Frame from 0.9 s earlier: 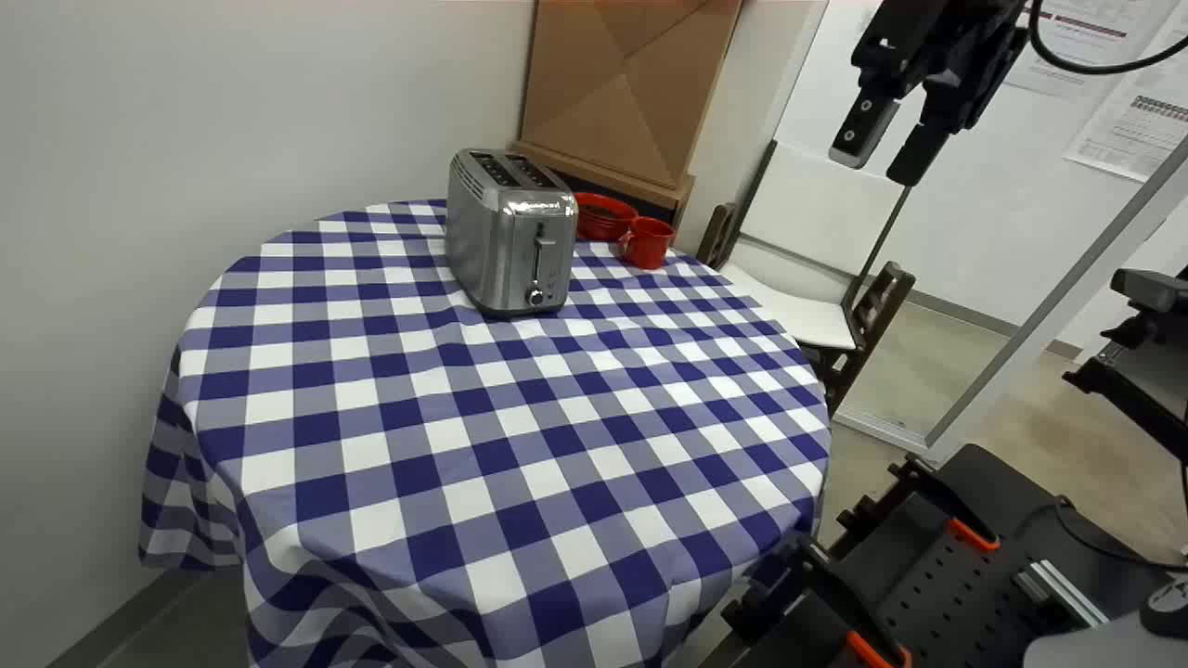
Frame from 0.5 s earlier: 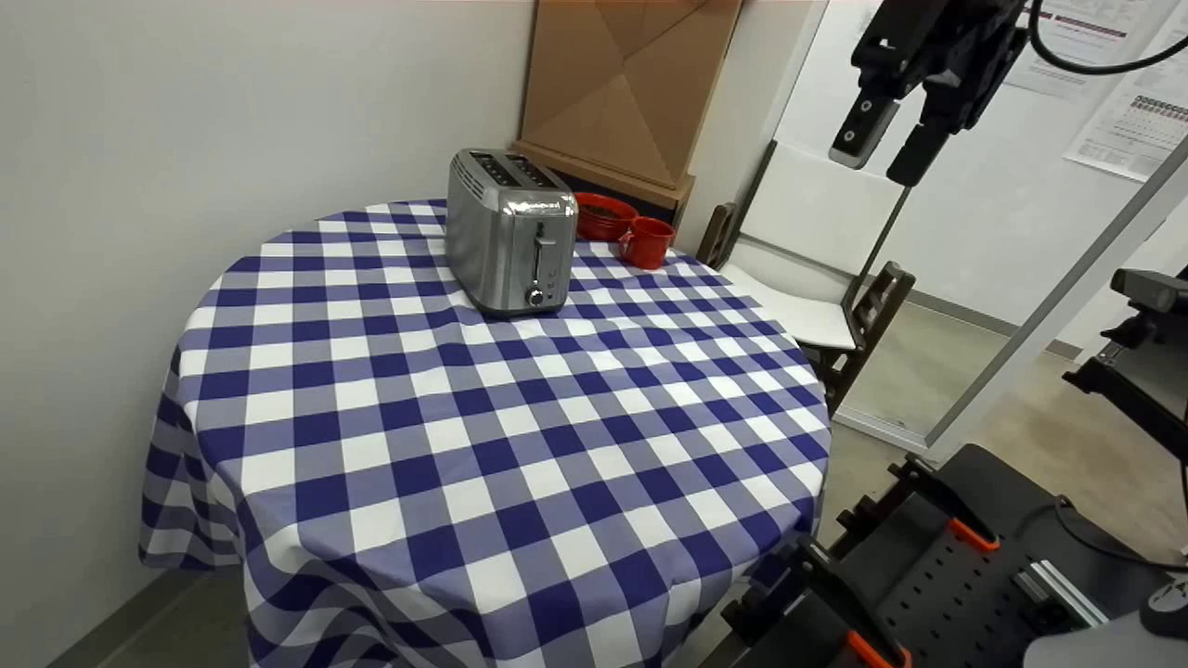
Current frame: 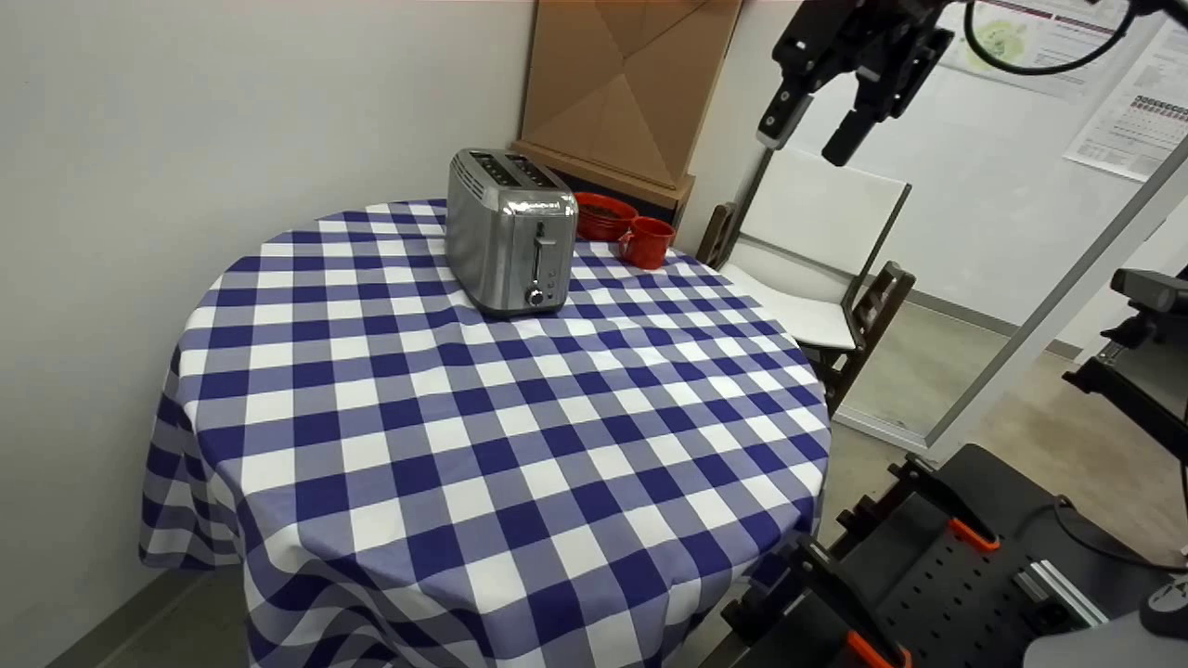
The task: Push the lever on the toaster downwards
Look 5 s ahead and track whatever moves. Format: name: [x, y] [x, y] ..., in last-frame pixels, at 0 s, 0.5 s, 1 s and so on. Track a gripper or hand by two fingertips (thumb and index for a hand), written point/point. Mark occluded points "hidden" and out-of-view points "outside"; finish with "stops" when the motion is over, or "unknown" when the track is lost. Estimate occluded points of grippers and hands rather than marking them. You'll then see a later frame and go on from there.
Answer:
toaster lever: [546, 241] [546, 241] [546, 241] [546, 241] [546, 242] [545, 245] [544, 249] [540, 255] [532, 266] stops
passerby's hand: outside outside outside [1076, 119]/[1063, 124] [889, 65]/[874, 69] outside outside outside outside outside outside
gripper: [828, 158]/[768, 143] [716, 160]/[654, 146] [611, 157]/[550, 148] [548, 182]/[517, 181] [521, 198]/[520, 198] [531, 219]/[528, 219] [544, 240]/[541, 241] [532, 250]/[531, 250] [525, 263]/[524, 263] [515, 275]/[490, 276] [540, 268]/[483, 259]

